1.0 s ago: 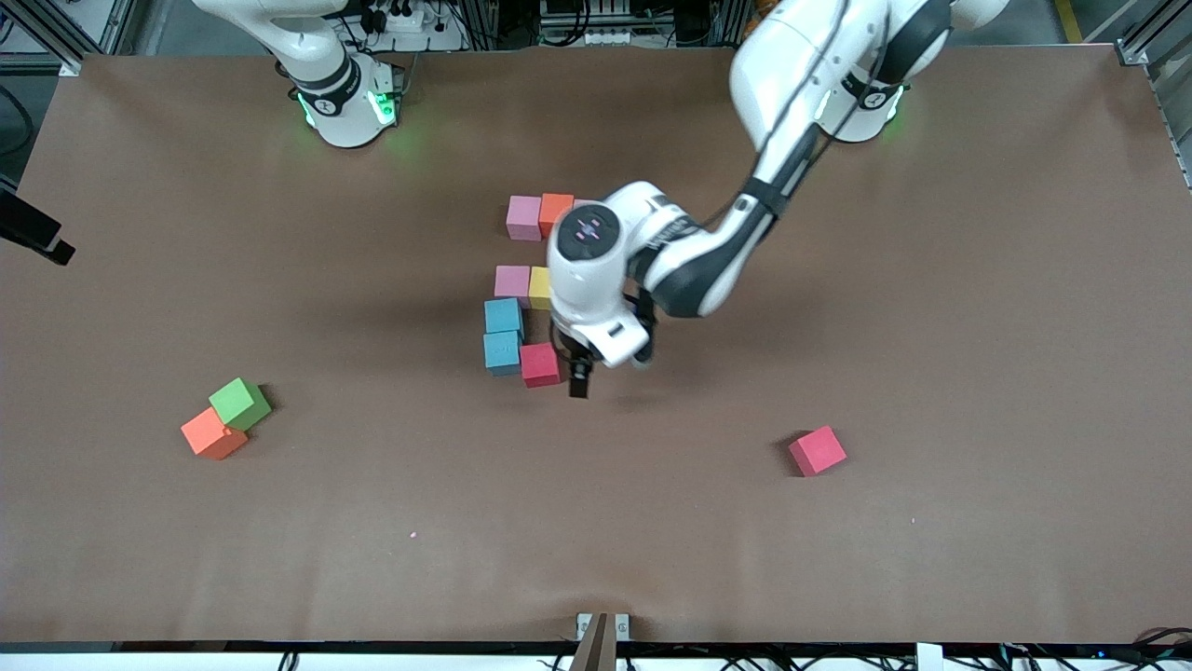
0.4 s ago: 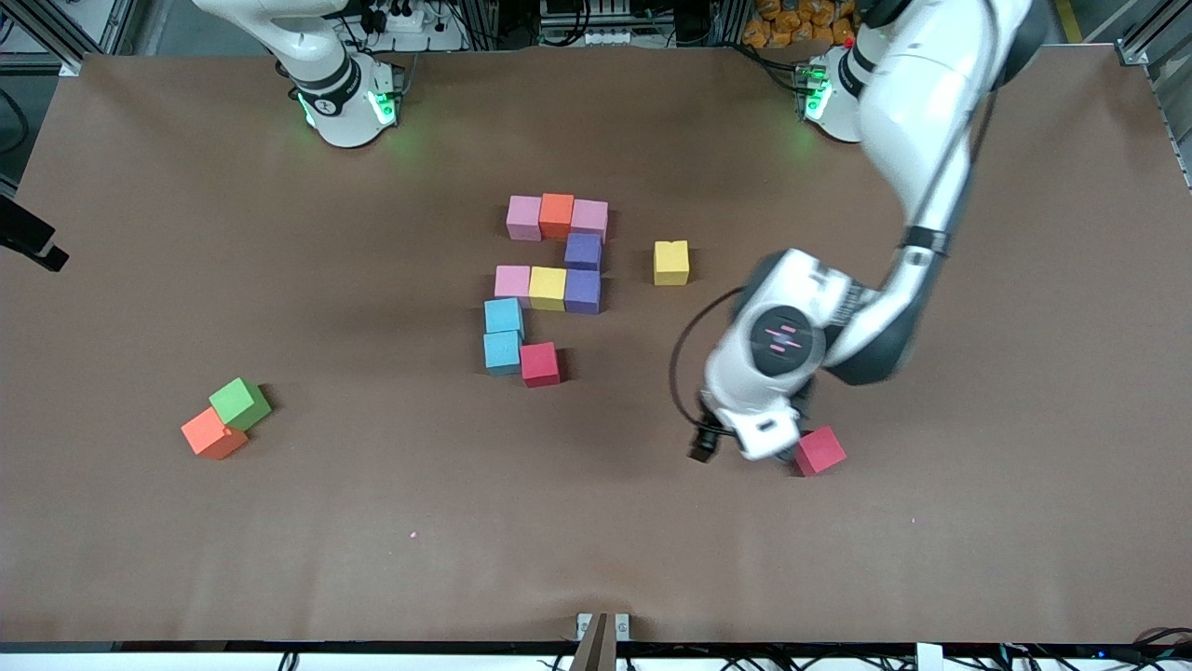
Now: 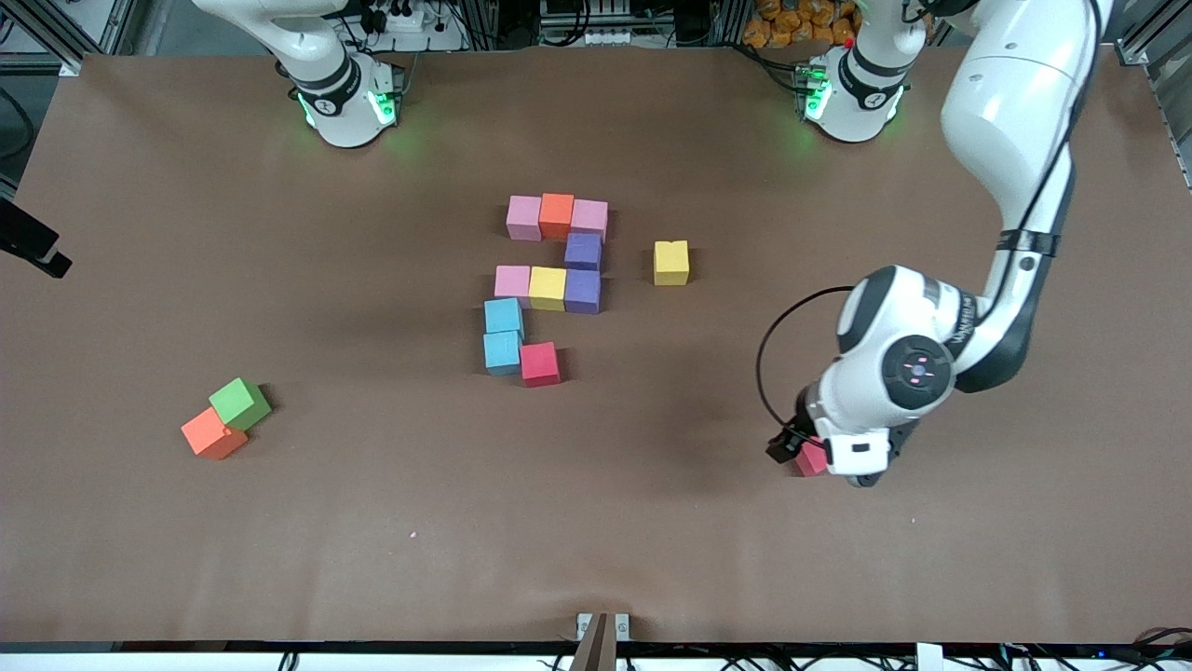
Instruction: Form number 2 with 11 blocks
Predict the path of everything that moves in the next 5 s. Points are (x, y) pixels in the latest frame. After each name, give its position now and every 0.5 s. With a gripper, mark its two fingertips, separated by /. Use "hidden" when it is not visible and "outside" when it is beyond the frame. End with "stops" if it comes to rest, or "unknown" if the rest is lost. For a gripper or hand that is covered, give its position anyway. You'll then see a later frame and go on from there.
red cube: (818, 451) (817, 452) (816, 452) (795, 441) (725, 417) (655, 393) (601, 372) (585, 366) (568, 358) stops
robot's left gripper: (775, 446)/(807, 402) (806, 465)/(845, 431) (801, 464)/(841, 436) (813, 471)/(841, 452) (749, 452)/(771, 429) (656, 411)/(671, 383) (605, 388)/(611, 361) (590, 386)/(593, 359) (574, 372)/(578, 346) (574, 377)/(580, 342) (590, 393)/(596, 345)
robot's right gripper: outside/(64, 270) outside/(56, 270) outside/(54, 270) outside/(35, 266) outside/(25, 274) outside/(38, 281) outside/(42, 295) outside/(40, 298) stops

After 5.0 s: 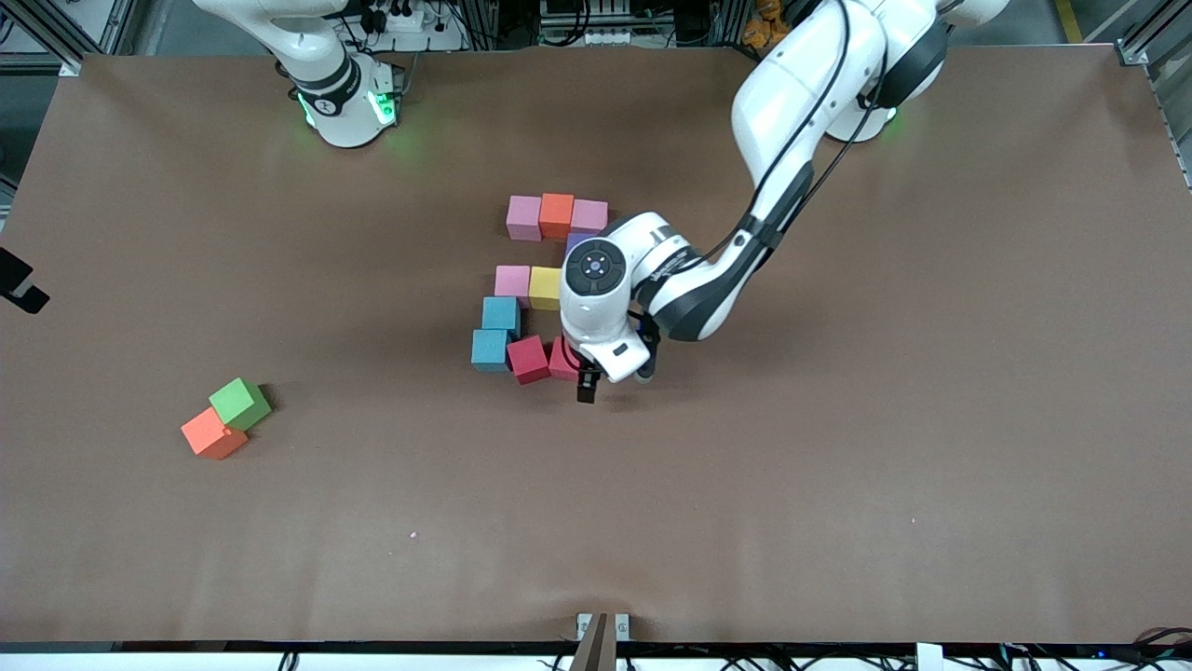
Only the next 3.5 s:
robot's left gripper: (589, 392)/(595, 345) (645, 416)/(651, 361) (797, 478)/(795, 414) (883, 467)/(887, 401) (923, 379)/(950, 324) (942, 299)/(1002, 270) (991, 245)/(1069, 233) (994, 227)/(1077, 218)

